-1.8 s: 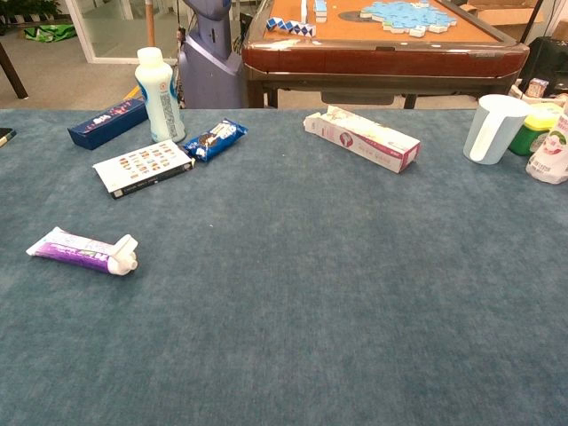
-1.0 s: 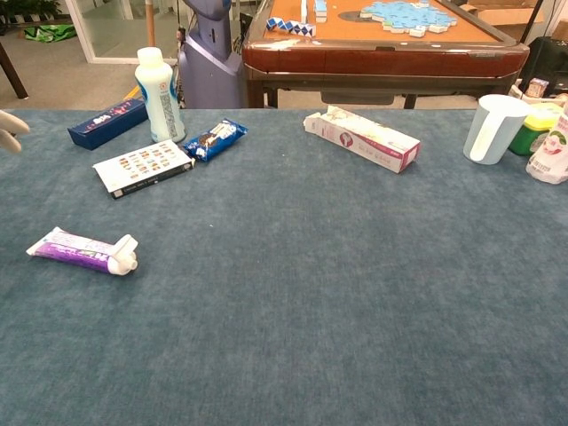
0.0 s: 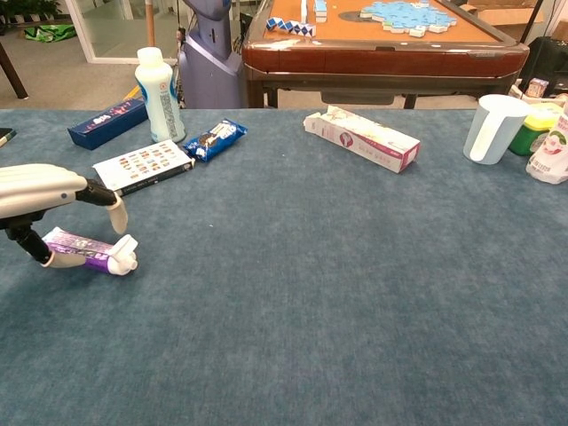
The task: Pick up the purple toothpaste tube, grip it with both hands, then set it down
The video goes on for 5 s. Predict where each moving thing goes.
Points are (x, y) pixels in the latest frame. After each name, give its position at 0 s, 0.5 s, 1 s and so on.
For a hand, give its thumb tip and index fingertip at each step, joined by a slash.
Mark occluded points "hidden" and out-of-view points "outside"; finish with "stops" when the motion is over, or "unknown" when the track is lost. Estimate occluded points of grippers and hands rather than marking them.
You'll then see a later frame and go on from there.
purple toothpaste tube: (85, 252) (86, 252) (87, 250) (87, 242) (89, 213) (113, 177) (164, 160) (192, 157) (198, 156) (198, 150) (193, 130)
left robot hand: (84, 259)/(122, 232) (84, 260)/(114, 238) (86, 260)/(110, 243) (91, 249)/(110, 235) (94, 219)/(112, 204) (119, 181)/(136, 163) (170, 163)/(186, 143) (197, 160)/(211, 139) (203, 158)/(216, 136) (202, 150)/(214, 130) (194, 131)/(206, 111)
right robot hand: outside outside outside outside outside outside (409, 61)/(353, 32) (327, 78)/(278, 53) (299, 106)/(255, 83) (299, 129)/(265, 111) (301, 123)/(263, 83)

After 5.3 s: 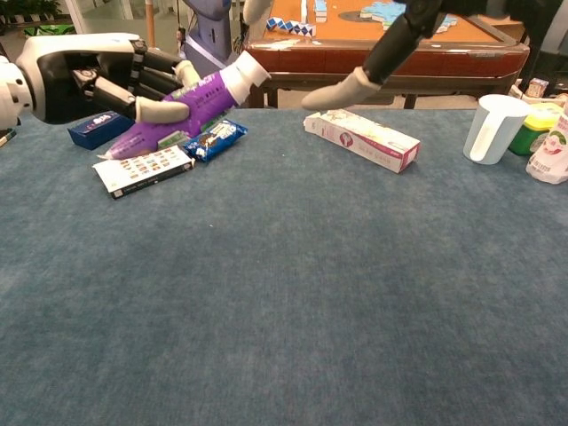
purple toothpaste tube: (186, 108) (182, 75) (196, 63) (207, 50) (216, 39) (215, 38) (212, 37) (201, 67) (176, 149) (151, 220) (146, 239)
left robot hand: (188, 111)/(199, 91) (180, 78)/(192, 53) (196, 61)/(204, 37) (208, 47)/(212, 21) (216, 35)/(216, 8) (216, 35)/(215, 8) (213, 33)/(212, 6) (201, 64)/(205, 38) (179, 149)/(191, 127) (158, 222)/(173, 210) (133, 230)/(153, 219)
right robot hand: (303, 103)/(248, 22) (243, 35)/(217, 0) (248, 11)/(229, 0) outside outside outside outside outside outside (411, 33)/(377, 0) (469, 48)/(439, 0)

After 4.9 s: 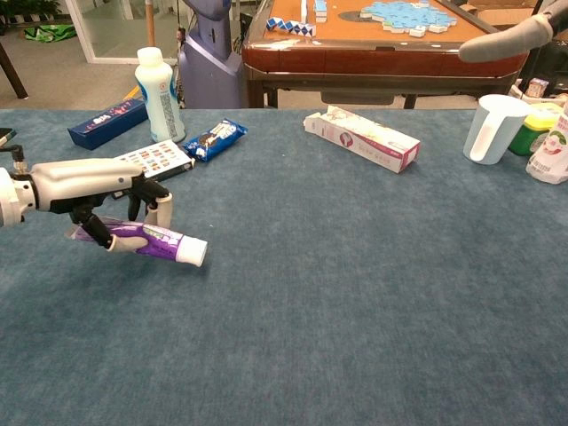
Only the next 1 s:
purple toothpaste tube: (140, 240) (171, 235) (184, 233)
left robot hand: (146, 241)/(163, 233) (82, 185)/(114, 166) outside
right robot hand: (460, 53)/(428, 0) (508, 25)/(484, 0) outside

